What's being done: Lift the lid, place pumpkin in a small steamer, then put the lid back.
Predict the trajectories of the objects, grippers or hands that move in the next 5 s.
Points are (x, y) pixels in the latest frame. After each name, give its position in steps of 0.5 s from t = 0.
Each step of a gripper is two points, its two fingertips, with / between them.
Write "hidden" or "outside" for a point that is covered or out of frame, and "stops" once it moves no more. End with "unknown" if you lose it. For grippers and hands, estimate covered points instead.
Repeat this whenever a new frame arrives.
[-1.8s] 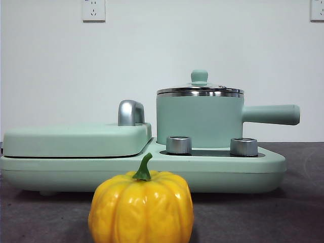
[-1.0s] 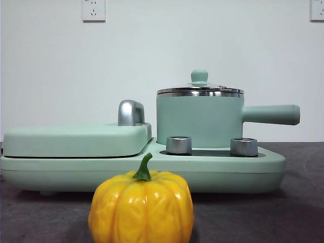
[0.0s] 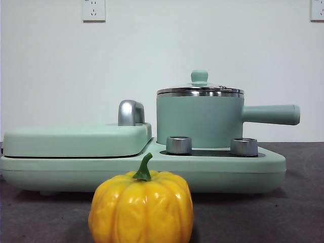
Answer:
left gripper: outside outside (34, 21)/(37, 16) (40, 15)/(48, 12) (78, 19)/(91, 14) (130, 39)/(145, 34) (168, 56)/(184, 53) (188, 65)/(205, 62) (191, 76)/(210, 73) (192, 81)/(210, 79) (195, 81)/(210, 79)
right gripper: outside outside (303, 26)/(315, 24) (299, 28)/(315, 26) (297, 28)/(314, 27) stops

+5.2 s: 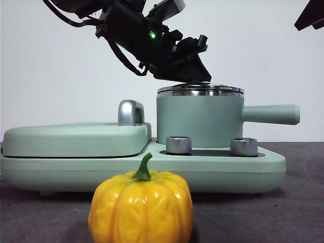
glass lid with green knob: (200, 85) (197, 73) (179, 38) (131, 26) (73, 22) (25, 27) (12, 21) (11, 21) (8, 21) stops
small yellow-orange pumpkin: (141, 209) (141, 209) (141, 209) (141, 209) (141, 209) (141, 209) (141, 209) (142, 207) (153, 184) (201, 101) (263, 52)
left gripper: (196, 81)/(211, 79) (192, 68)/(207, 66) (173, 31)/(189, 26) (127, 16)/(143, 10) (74, 10)/(91, 5) (23, 10)/(40, 5) (10, 5)/(26, 0) (9, 5)/(25, 0) stops
right gripper: (296, 27)/(315, 28) (296, 27)/(315, 28) (294, 27)/(313, 28) (276, 24)/(292, 29) (241, 29)/(252, 40) (197, 69)/(207, 80) (166, 142)/(183, 137) (147, 206)/(173, 188) (157, 191)/(188, 177) (195, 89)/(236, 105) (250, 37)/(292, 57)

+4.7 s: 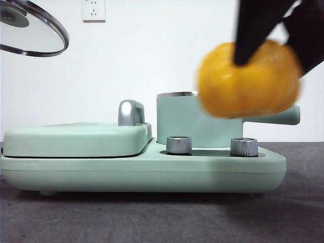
glass lid with green knob: (8, 21) (8, 21) (8, 21) (8, 21) (10, 19) (13, 16) (13, 16) (14, 16) (17, 20) (44, 31) (109, 46)
small yellow-orange pumpkin: (250, 79) (275, 28) (242, 32) (206, 64) (195, 104) (195, 123) (195, 125) hidden hidden hidden hidden
left gripper: (7, 5)/(23, 1) (7, 5)/(23, 1) (7, 5)/(23, 1) (7, 5)/(23, 1) (8, 4)/(24, 0) (12, 2)/(27, 0) (12, 1)/(28, 0) (13, 1)/(28, 0) (17, 7)/(33, 4) (44, 22)/(61, 17) (106, 39)/(123, 32)
right gripper: (239, 63)/(281, 84) (260, 14)/(301, 33) (229, 23)/(265, 36) (193, 59)/(225, 65) (182, 102)/(213, 105) (181, 120)/(212, 123) (179, 102)/(210, 105) (186, 67)/(217, 71) (218, 70)/(252, 74) (270, 74)/(303, 77) (298, 60)/(323, 63)

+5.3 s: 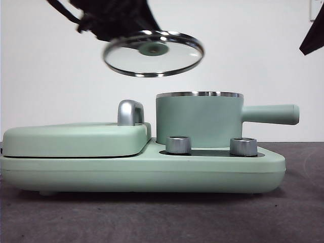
glass lid with green knob: (153, 51) (175, 67) (191, 74) (198, 79) (201, 82) (201, 84) (200, 86) (200, 86) (200, 85) (201, 85) (202, 85)
left gripper: (146, 44)/(163, 37) (169, 60)/(185, 56) (186, 69)/(201, 66) (194, 74)/(208, 72) (196, 76)/(210, 74) (196, 79)/(211, 77) (196, 81)/(210, 79) (196, 82)/(210, 79) (195, 81)/(209, 79) (197, 81)/(211, 79) (197, 81)/(213, 79)

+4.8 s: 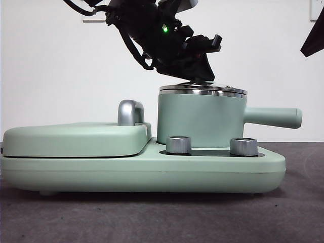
left gripper: (199, 81)/(214, 79) (195, 82)/(212, 80) (190, 79)/(210, 77) (174, 68)/(199, 61) (116, 79)/(142, 64) (42, 63)/(68, 47) (5, 66)/(22, 50) (0, 61)/(5, 53) (0, 58)/(4, 54) outside outside
right gripper: (303, 54)/(323, 56) (304, 54)/(323, 57) (304, 54)/(323, 57) (302, 56)/(323, 59) (290, 72)/(318, 77) (249, 81)/(277, 88) (228, 71)/(256, 78) (233, 67)/(242, 70) (235, 67)/(239, 69) stops

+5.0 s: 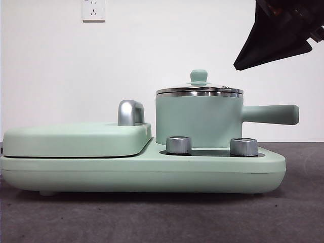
right gripper: (235, 67)/(239, 69) (235, 67)/(239, 69) (235, 67)/(239, 69) (234, 66)/(238, 68) (235, 66)/(238, 68) (282, 47)/(287, 50) outside outside outside outside outside

